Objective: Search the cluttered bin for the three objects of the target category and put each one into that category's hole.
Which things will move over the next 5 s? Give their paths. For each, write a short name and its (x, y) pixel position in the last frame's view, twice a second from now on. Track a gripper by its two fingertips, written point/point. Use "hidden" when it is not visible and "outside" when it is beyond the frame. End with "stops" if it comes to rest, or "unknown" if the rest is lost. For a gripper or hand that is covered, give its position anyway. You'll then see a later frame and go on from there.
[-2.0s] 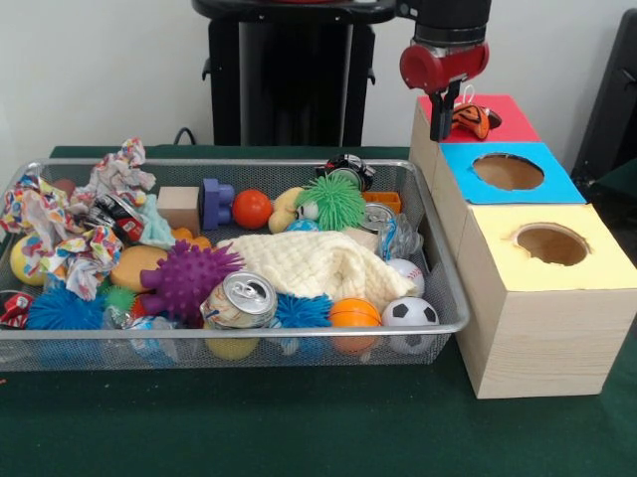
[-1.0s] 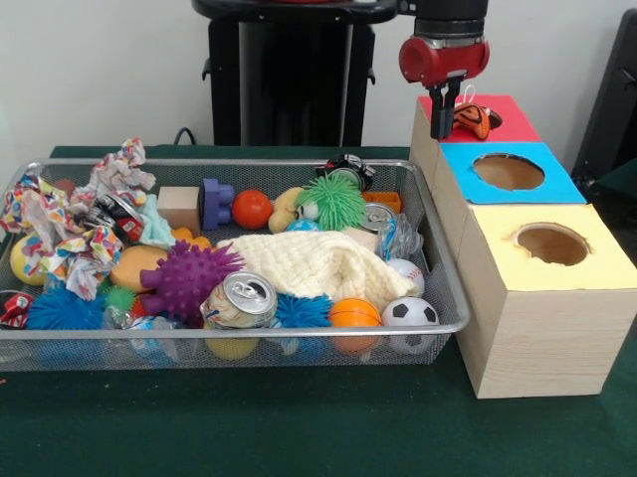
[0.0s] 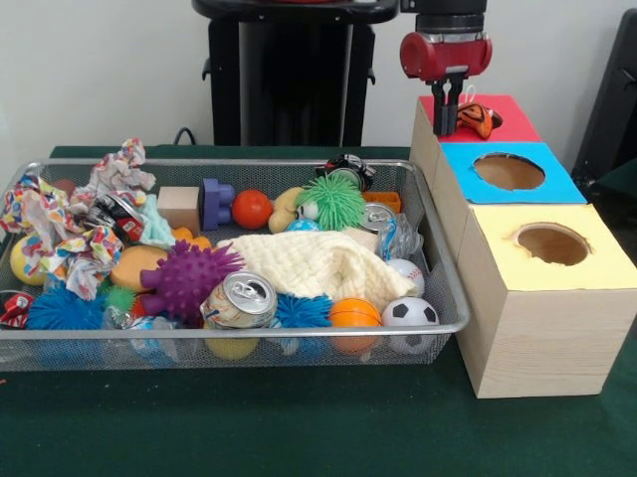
gripper: (445, 134)/(445, 134) (449, 122)/(449, 122) (453, 120)/(453, 120) (439, 92)/(439, 92) (431, 79)/(431, 79) (438, 83)/(438, 83) (430, 71)/(430, 71) (446, 63)/(446, 63) (470, 69)/(470, 69) (488, 82)/(488, 82) (517, 89)/(517, 89)

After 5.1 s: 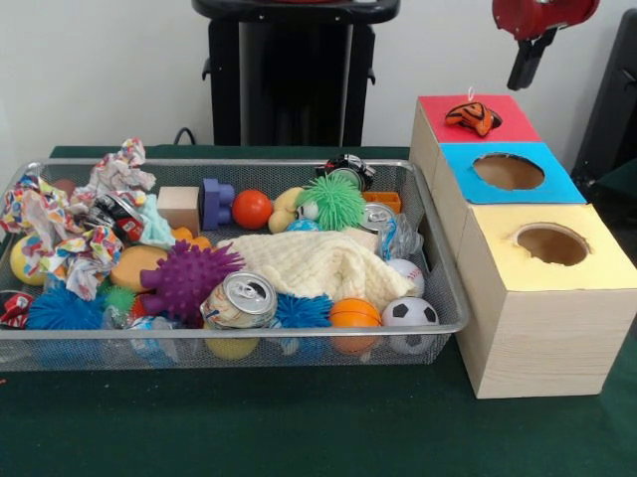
gripper: (519, 91)/(519, 91) (527, 120)/(527, 120) (516, 160)/(516, 160) (510, 167)/(510, 167) (512, 147)/(512, 147) (494, 130)/(494, 130) (462, 144)/(462, 144) (445, 151)/(445, 151) (442, 144)/(442, 144) (441, 137)/(441, 137) (450, 138)/(450, 138)

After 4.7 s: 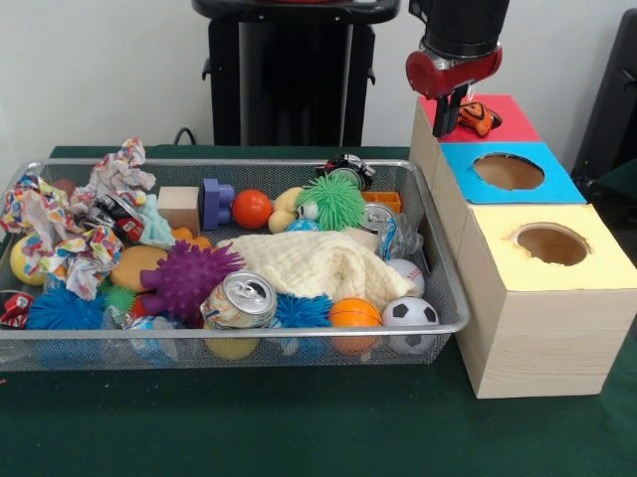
orange striped plush tiger: (473, 118) (475, 118) (475, 118) (479, 111) (481, 92) stops
gripper: (443, 137)/(443, 137) (450, 138)/(450, 138) (450, 138)/(450, 138) (455, 126)/(455, 126) (461, 94)/(461, 94) (465, 86)/(465, 86) (471, 80)/(471, 80) (481, 40)/(481, 40) (489, 16)/(489, 16) (491, 21)/(491, 21) (496, 41)/(496, 41)

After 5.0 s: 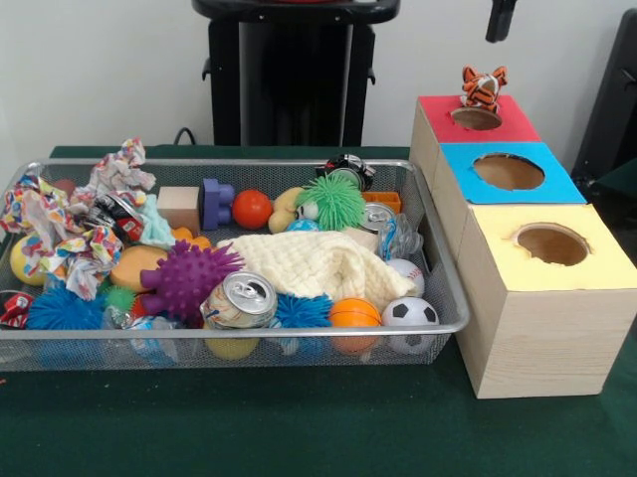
orange striped plush tiger: (483, 89) (483, 89) (483, 89) (483, 89) (483, 89) (484, 91) (490, 92) (490, 94) (490, 94) (491, 97) (493, 100)
gripper: (497, 41)/(497, 41) (498, 56)/(498, 56) (498, 57)/(476, 65) (495, 57)/(472, 65) (492, 63)/(470, 71) (491, 80)/(470, 90) (495, 94)/(474, 105) (490, 103)/(486, 105) (490, 102)/(486, 104) (492, 105)/(488, 107) (493, 107)/(490, 109)

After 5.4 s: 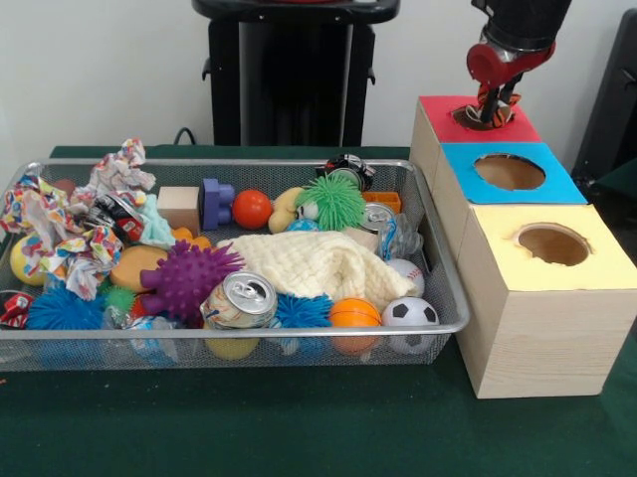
orange striped plush tiger: (493, 108) (479, 115) (476, 123) (474, 127) hidden hidden hidden hidden hidden hidden hidden
gripper: (496, 118)/(492, 120) (484, 134)/(481, 136) (480, 146)/(477, 149) (479, 150)/(476, 153) (479, 152)/(475, 154) (478, 159)/(470, 166) stops

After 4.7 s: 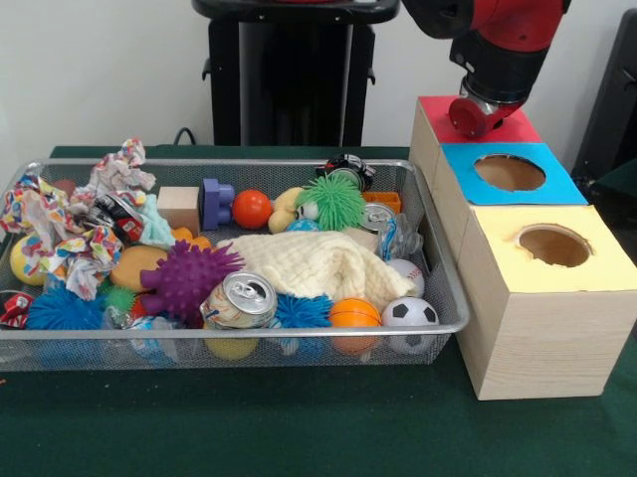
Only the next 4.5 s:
gripper: (480, 159)/(471, 167) (480, 159)/(472, 167) (483, 144)/(474, 152) (490, 126)/(478, 135) (483, 130)/(482, 131) (482, 130)/(480, 131) (488, 125)/(480, 131) (494, 119)/(478, 131) (502, 118)/(486, 129) (511, 111)/(493, 121)

